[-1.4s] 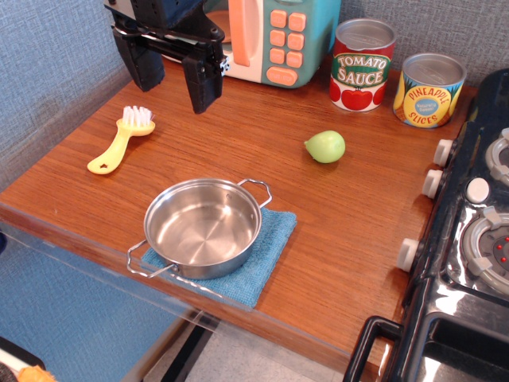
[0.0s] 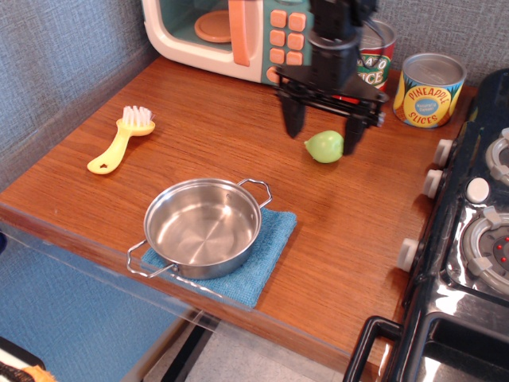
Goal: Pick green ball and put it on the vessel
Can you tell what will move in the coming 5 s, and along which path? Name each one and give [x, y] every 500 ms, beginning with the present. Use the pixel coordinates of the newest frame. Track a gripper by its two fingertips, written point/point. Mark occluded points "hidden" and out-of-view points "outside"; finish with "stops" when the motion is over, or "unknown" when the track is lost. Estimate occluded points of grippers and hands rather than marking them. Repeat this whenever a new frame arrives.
green pear-shaped ball: [326, 147] [330, 147] [334, 147] [338, 147] [339, 148] [320, 134] [239, 64] [131, 121] [115, 166] [107, 178] [130, 158]
black robot gripper: [293, 135]/[348, 154] [298, 139]/[352, 158] [304, 143]/[356, 162] [309, 146]/[360, 166] [309, 156]/[356, 173] [298, 143]/[338, 155] [219, 75]/[262, 81] [111, 134]/[156, 140] [94, 176]/[138, 188] [89, 187]/[130, 198] [88, 183]/[134, 196]

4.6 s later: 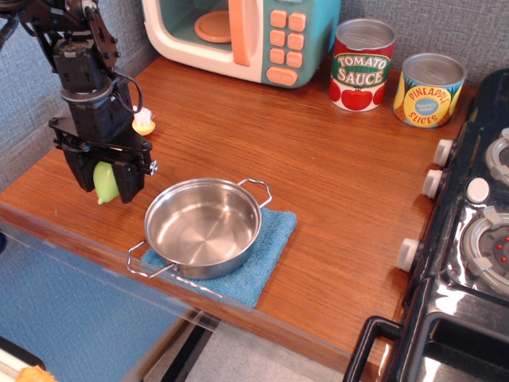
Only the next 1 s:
green pear-shaped ball: [106, 181] [136, 153] [142, 149]
black robot gripper: [87, 189]/[128, 201] [88, 181]/[136, 195] [95, 103]/[149, 119]

